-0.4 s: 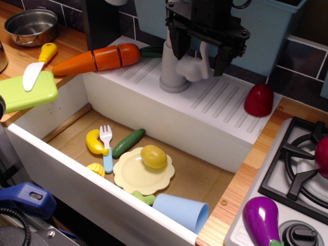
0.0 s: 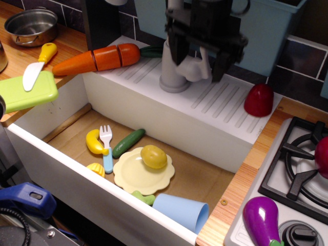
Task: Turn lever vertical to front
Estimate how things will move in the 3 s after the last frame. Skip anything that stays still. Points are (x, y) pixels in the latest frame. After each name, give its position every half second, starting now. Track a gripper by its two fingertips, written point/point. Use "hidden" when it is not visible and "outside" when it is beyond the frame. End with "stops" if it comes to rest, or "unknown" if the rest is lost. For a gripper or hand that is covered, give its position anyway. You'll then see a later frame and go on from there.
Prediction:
black robot gripper: (177, 65)/(215, 82) (180, 60)/(215, 77) (183, 54)/(215, 72) (184, 56)/(211, 72) (183, 64)/(205, 75) (182, 72)/(199, 78) (182, 76)/(195, 80)

